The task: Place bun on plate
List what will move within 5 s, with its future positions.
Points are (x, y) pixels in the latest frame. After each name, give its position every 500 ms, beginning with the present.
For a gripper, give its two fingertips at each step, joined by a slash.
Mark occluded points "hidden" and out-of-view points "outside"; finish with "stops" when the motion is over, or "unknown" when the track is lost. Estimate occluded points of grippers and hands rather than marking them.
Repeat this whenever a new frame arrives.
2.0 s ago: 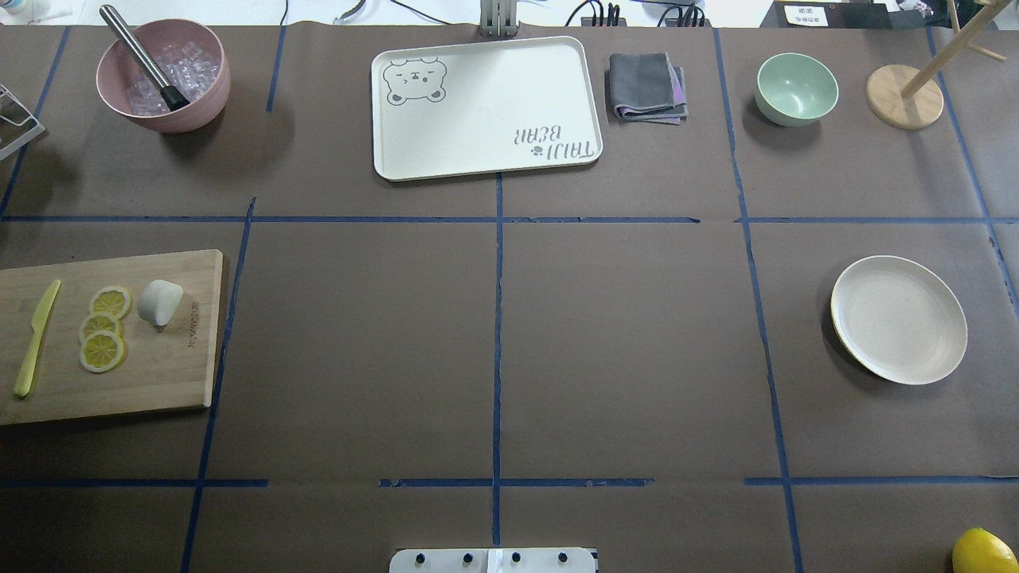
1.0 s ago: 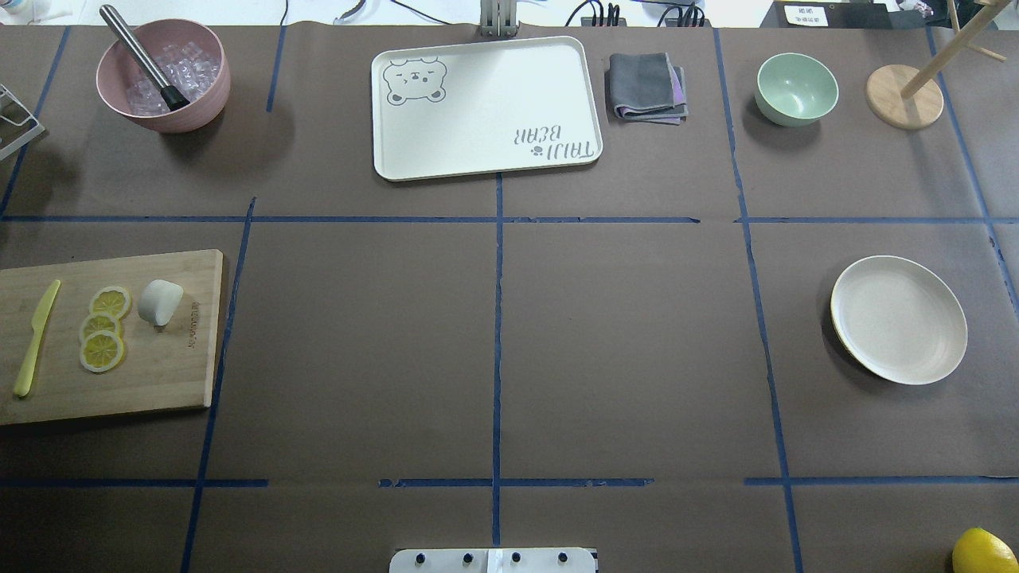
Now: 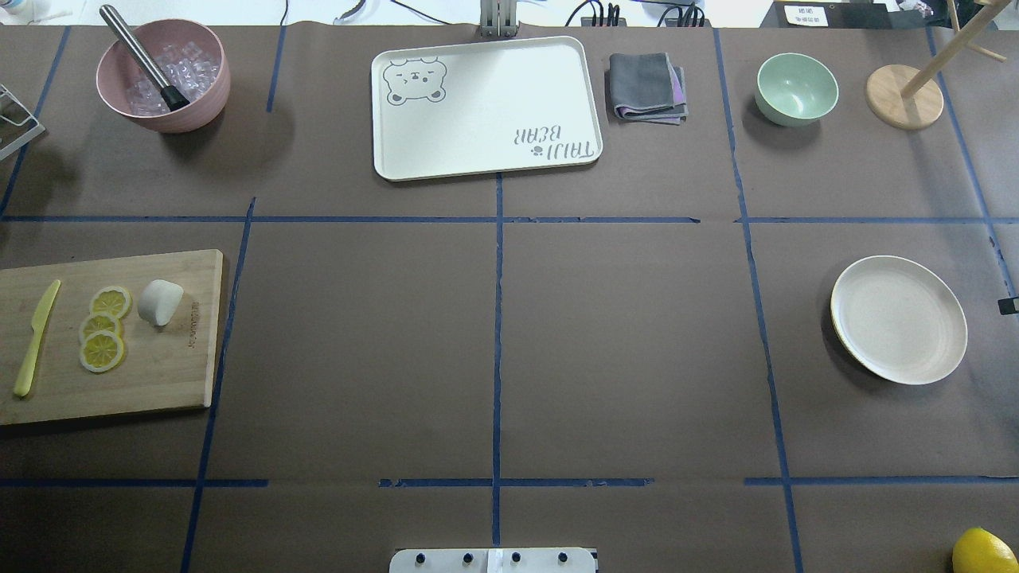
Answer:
round white plate: (898, 320) (898, 320) (899, 324) (901, 338) (867, 334) (734, 259) (599, 250) (513, 272) (493, 299) stops
robot's right gripper: (999, 308)/outside (955, 324)/(999, 320) (942, 335)/(975, 330) (946, 331)/(950, 330) (918, 316)/(920, 315) (793, 258)/(796, 258) (640, 244)/(642, 244) (568, 284)/(571, 284) (543, 311)/(557, 314) (590, 267)/(649, 277) (801, 214)/(865, 205)

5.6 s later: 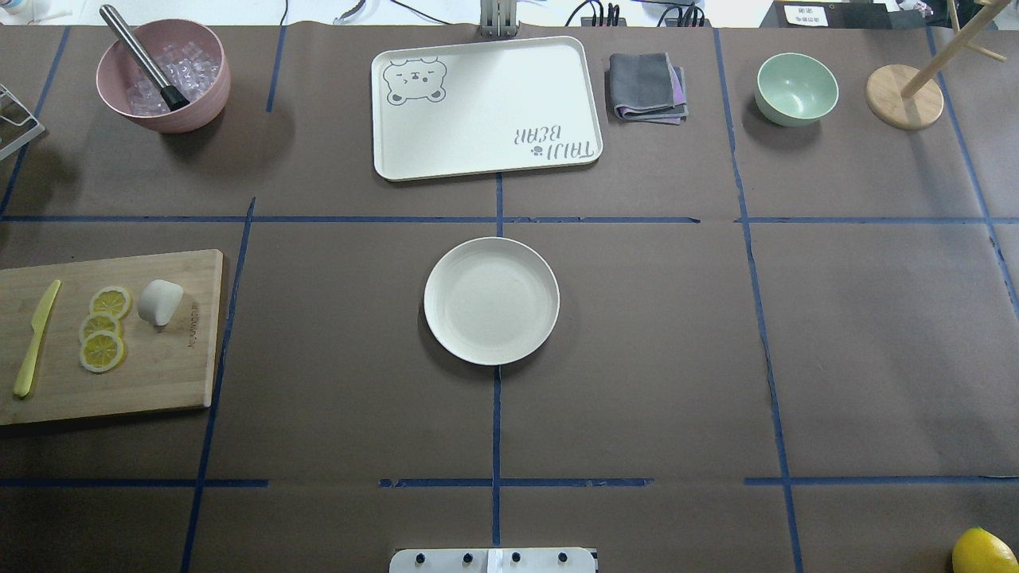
white bun: (159, 302) (159, 302) (159, 302) (159, 302) (159, 302) (162, 303) (166, 303) (170, 304) (210, 279) (354, 289) hidden
robot's left gripper: outside outside outside/(9, 256) (86, 270)/(138, 286) (132, 293)/(185, 310) (144, 302)/(194, 320) (160, 307)/(189, 318) (174, 311)/(181, 313) (206, 293)/(211, 295) (337, 283)/(343, 284) (476, 315)/(482, 315)

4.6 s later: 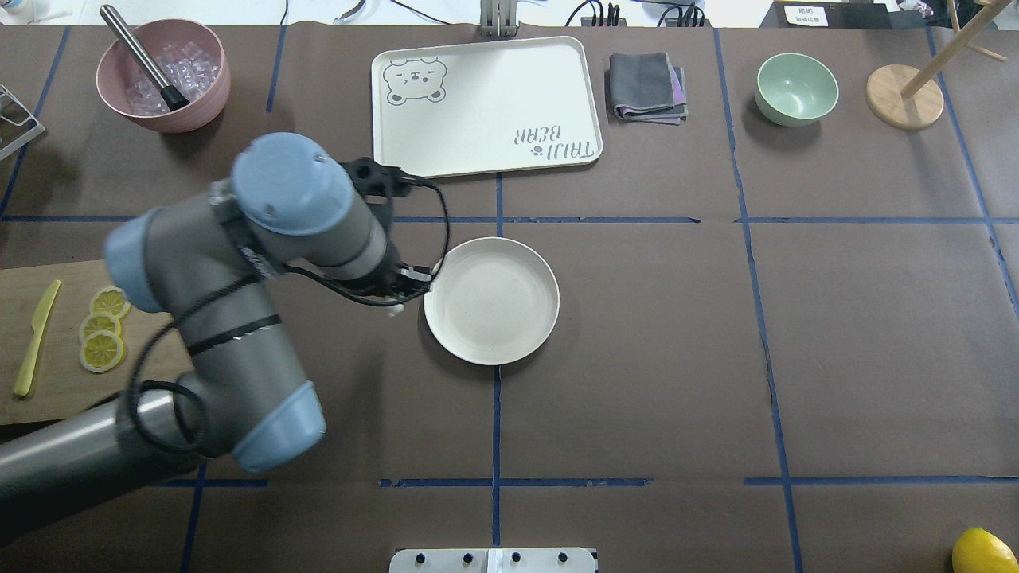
white bun: (400, 293) hidden hidden hidden hidden hidden hidden (505, 320) stops
robot's left gripper: (386, 295)/(392, 295) (484, 319)/(490, 319) (488, 323)/(494, 323) (474, 322)/(508, 323) (464, 320)/(517, 322) (462, 319)/(517, 321) (466, 311)/(526, 313) (399, 273)/(460, 283) (190, 223)/(254, 243) outside outside

